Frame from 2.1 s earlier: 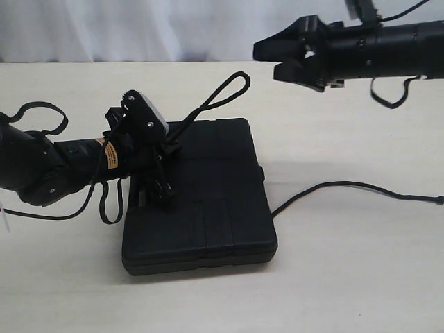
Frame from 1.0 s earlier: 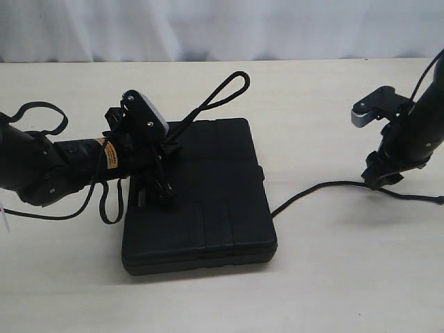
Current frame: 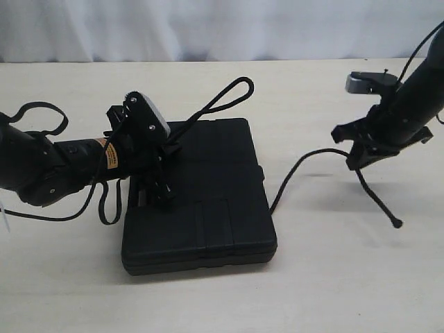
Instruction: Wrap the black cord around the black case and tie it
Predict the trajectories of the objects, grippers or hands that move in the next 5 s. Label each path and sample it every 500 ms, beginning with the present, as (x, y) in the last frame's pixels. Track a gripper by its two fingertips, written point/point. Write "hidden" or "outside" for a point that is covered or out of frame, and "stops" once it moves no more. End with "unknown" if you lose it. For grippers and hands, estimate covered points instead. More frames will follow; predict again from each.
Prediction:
black plastic case: (198, 196) (208, 192) (218, 186) (225, 180) (228, 172) (229, 168) stops
black cord: (253, 151) (251, 134) (253, 130) (258, 135) (260, 133) (260, 129) (258, 134) (256, 142) (254, 160) stops
left gripper: (180, 147)/(176, 138) (180, 144)/(176, 136) (193, 139)/(189, 132) (211, 134)/(209, 126) (212, 122)/(209, 111) (210, 114)/(208, 103) (210, 113)/(207, 100) (209, 114)/(206, 101) (213, 125)/(211, 114) stops
right gripper: (348, 160)/(354, 167) (330, 84)/(334, 91) (325, 82)/(328, 89) (324, 90)/(326, 97) (321, 86)/(324, 94) (317, 84)/(319, 92) (309, 99)/(311, 108) (303, 122)/(305, 132) (281, 148)/(283, 159) (280, 160)/(289, 175) (285, 173)/(303, 192)

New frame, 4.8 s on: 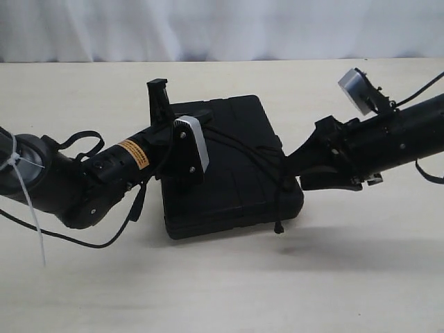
black plastic case: (229, 168) (229, 168) (229, 168) (229, 168) (228, 168) (222, 170) (214, 172) (214, 172) (214, 172) (205, 171) (180, 169)
black cord: (255, 160) (255, 160) (255, 158) (254, 153) (248, 141) (244, 131) (256, 139) (274, 152) (279, 150) (274, 150) (263, 150)
left gripper: (212, 123)/(210, 112) (212, 123)/(210, 112) (212, 123)/(210, 112) (210, 125)/(207, 106) (202, 140)/(197, 116) (183, 157)/(178, 146) (175, 158)/(170, 145) (175, 169)/(169, 147) (166, 172)/(165, 152) (170, 156)/(170, 143) (151, 152)/(151, 140)
right gripper: (284, 163)/(301, 183) (286, 187)/(307, 204) (283, 200)/(301, 214) (275, 189)/(283, 202) (264, 137)/(269, 150) (274, 54)/(279, 67) (319, 17)/(322, 28) (347, 10)/(352, 24) (364, 7)/(372, 24) (370, 9)/(378, 26) (387, 18)/(393, 33)

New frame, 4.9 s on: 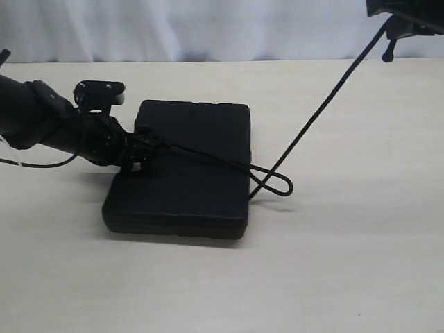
black plastic case: (184, 170) (158, 164) (144, 161) (144, 161) (143, 160) (146, 159) (156, 160) (160, 160) (164, 160) stops
black cord: (265, 150) (251, 152) (241, 155) (239, 158) (239, 158) (242, 157) (250, 159) stops
left gripper: (154, 153)/(154, 142) (129, 144)/(129, 134) (115, 140)/(116, 130) (115, 140)/(116, 130) (116, 140)/(116, 130) (119, 141)/(120, 130) (126, 142)/(126, 132) (128, 140)/(128, 129) (114, 120)/(119, 108) (68, 110)/(83, 94) (23, 126)/(46, 105)
right gripper: (382, 12)/(388, 29) (419, 50)/(424, 61) (388, 95)/(401, 105) (298, 142)/(323, 158) (277, 163)/(293, 182) (298, 150)/(306, 168) (323, 153)/(328, 164) (331, 146)/(336, 156) (347, 127)/(354, 137) (354, 115)/(364, 126) outside

